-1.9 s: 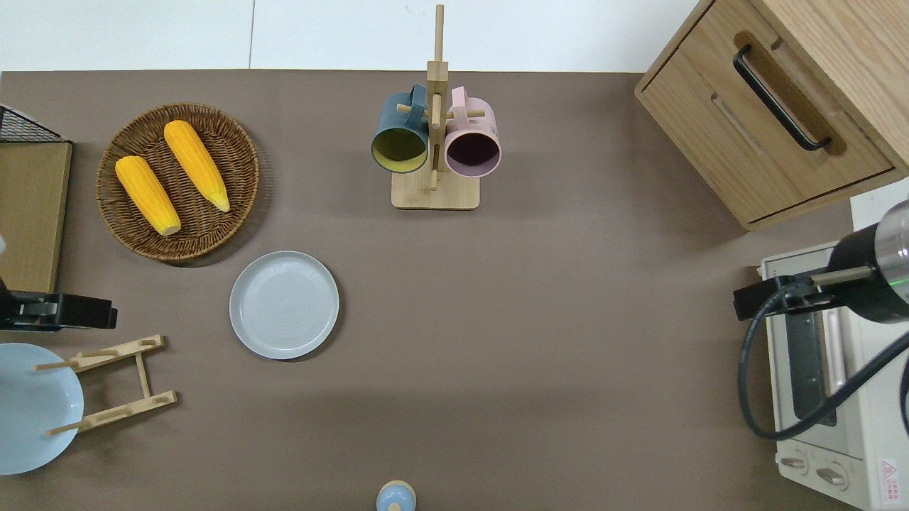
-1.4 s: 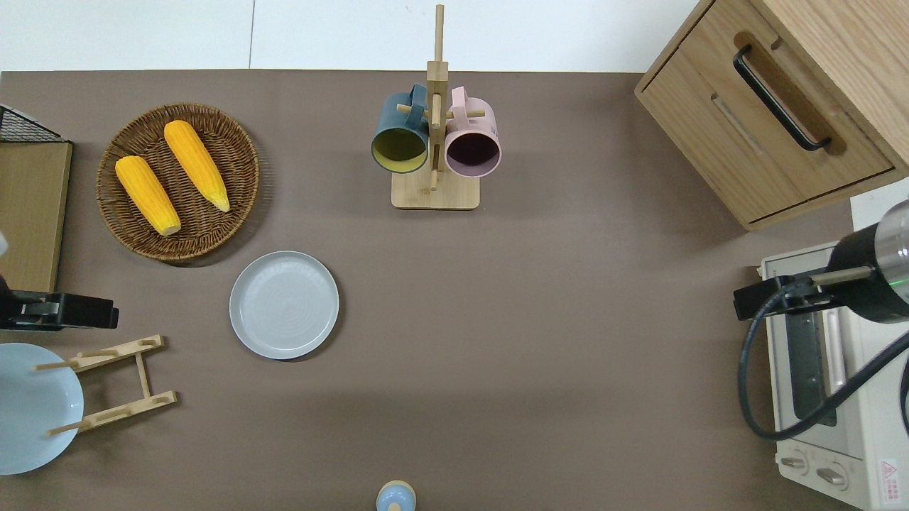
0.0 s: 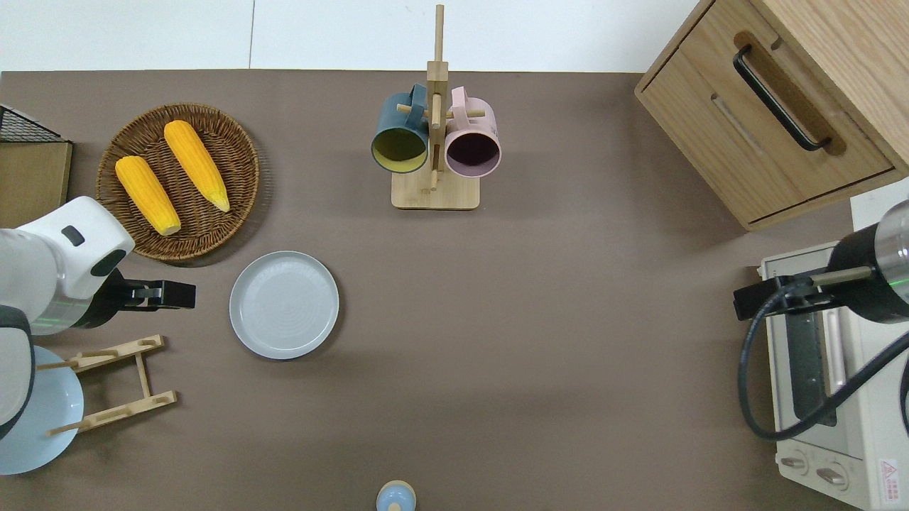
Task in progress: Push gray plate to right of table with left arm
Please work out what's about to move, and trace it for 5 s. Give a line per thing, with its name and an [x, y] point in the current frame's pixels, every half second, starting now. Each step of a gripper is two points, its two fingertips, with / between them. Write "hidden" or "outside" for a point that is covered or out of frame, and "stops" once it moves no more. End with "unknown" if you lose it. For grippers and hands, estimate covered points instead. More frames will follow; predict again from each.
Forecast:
robot's left gripper: [190, 301]/[123, 303] [210, 303]/[148, 305] [222, 305]/[164, 308] [234, 308]/[179, 312] [245, 312]/[193, 316] [260, 311]/[210, 315] [261, 311]/[212, 316] [263, 311]/[216, 316] [259, 311]/[223, 315] [246, 310]/[233, 311] [239, 308]/[238, 308]

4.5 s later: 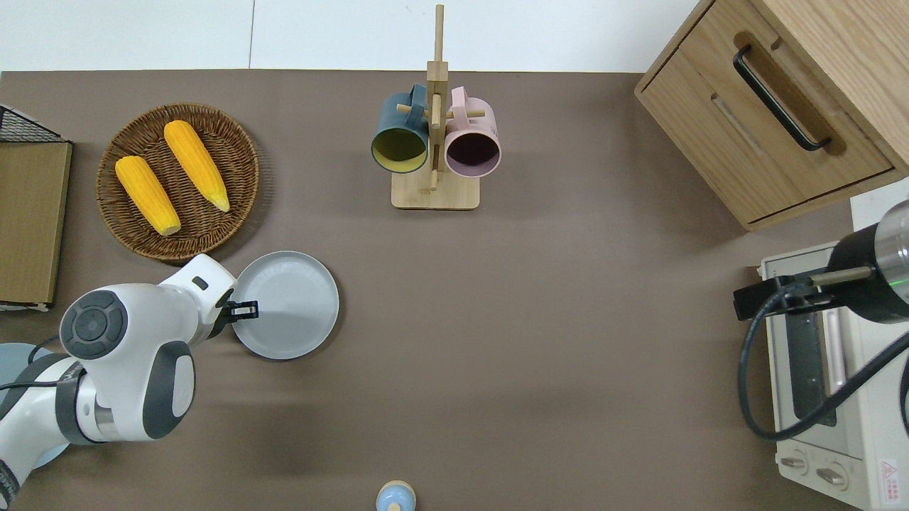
gray plate: [284, 304] [296, 304] [307, 305] [322, 306] [350, 312] [378, 317] [406, 322] [439, 328] [475, 330] [509, 333] [542, 335]
robot's left gripper: [247, 310]/[232, 311] [239, 308]/[238, 308] [245, 309]/[244, 309] [271, 311]/[271, 311] [297, 316]/[297, 316] [324, 323]/[324, 323] [353, 333]/[353, 333] [388, 342]/[388, 342] [428, 346]/[428, 346] [462, 350]/[462, 350] [495, 354]/[494, 354]

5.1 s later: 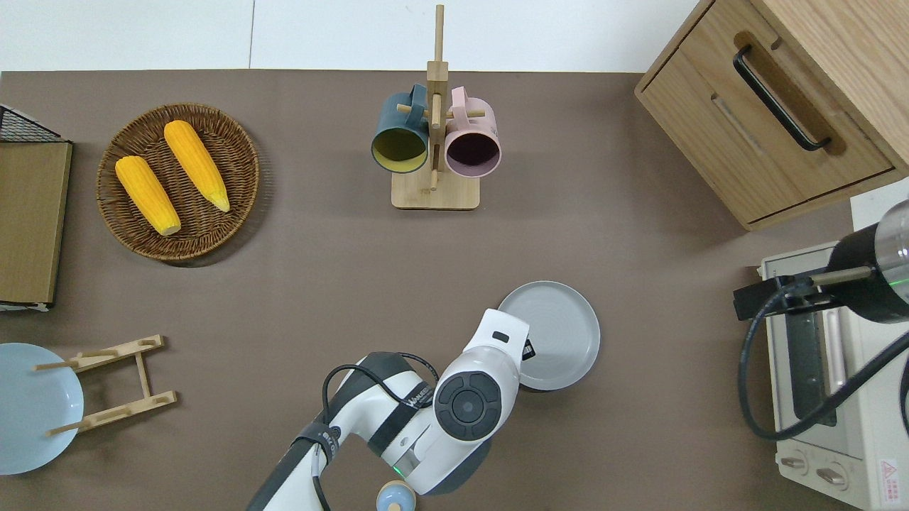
robot's left gripper: [496, 354]/[496, 354] [508, 351]/[508, 351] [523, 344]/[501, 354] [533, 339]/[489, 360] [527, 334]/[481, 355] [492, 331]/[442, 348] [426, 334]/[369, 347] [352, 336]/[291, 344] [274, 340]/[207, 344] [205, 342]/[135, 342] [140, 344]/[64, 340]

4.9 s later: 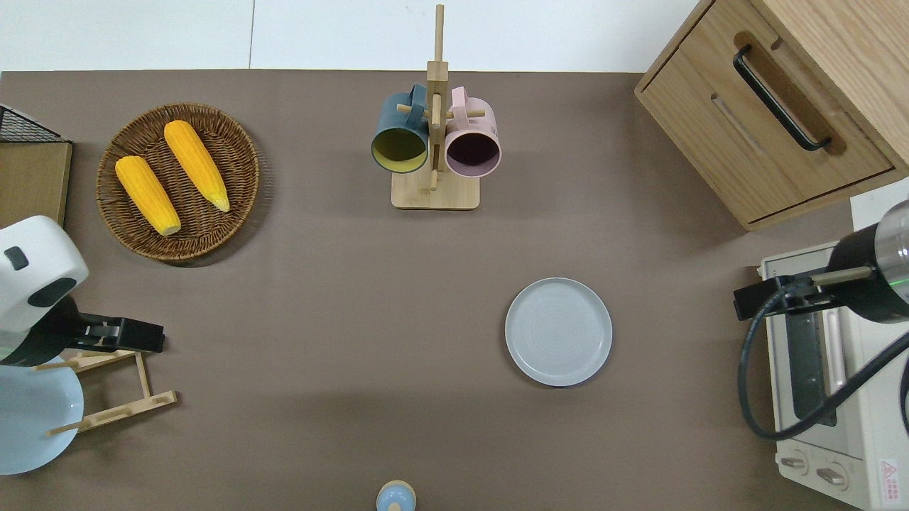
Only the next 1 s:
robot's left gripper: [157, 344]/[84, 340] [97, 338]/[14, 334] [88, 340]/[3, 334]

